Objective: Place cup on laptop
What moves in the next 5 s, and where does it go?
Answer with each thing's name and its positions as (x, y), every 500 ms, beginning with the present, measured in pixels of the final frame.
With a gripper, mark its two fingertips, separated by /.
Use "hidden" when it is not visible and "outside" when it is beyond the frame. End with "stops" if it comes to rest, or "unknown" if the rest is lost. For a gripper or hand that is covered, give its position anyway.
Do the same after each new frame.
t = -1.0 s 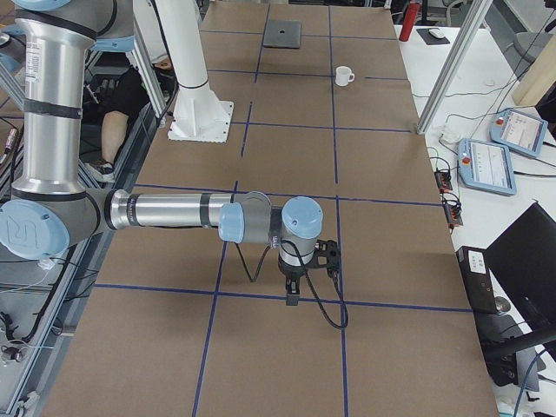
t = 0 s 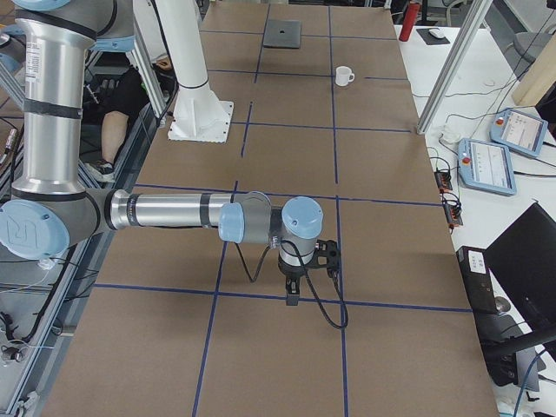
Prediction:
white cup: (344, 76) (344, 76) (344, 76) (344, 76) (344, 76) (344, 76) (346, 65) (348, 54) (339, 23) (319, 15) (301, 10)
right gripper: outside outside outside (354, 59)/(354, 56) (353, 71)/(353, 67) (353, 82)/(353, 79) (355, 72)/(355, 69) (356, 60)/(356, 58) (348, 28)/(348, 25) (327, 20)/(327, 18) (308, 15)/(308, 12)

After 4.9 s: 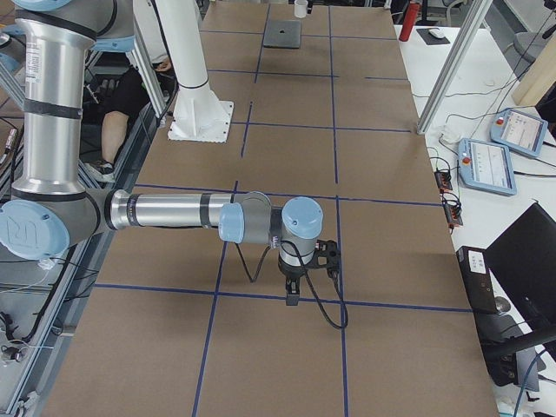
white cup: (301, 9) (294, 16) (289, 21) (285, 24) stops
right gripper: (309, 14)/(309, 11) (302, 20)/(302, 17) (297, 25)/(297, 22) (293, 29)/(293, 27) (295, 28)/(295, 25) (296, 27)/(296, 23) outside outside outside outside outside

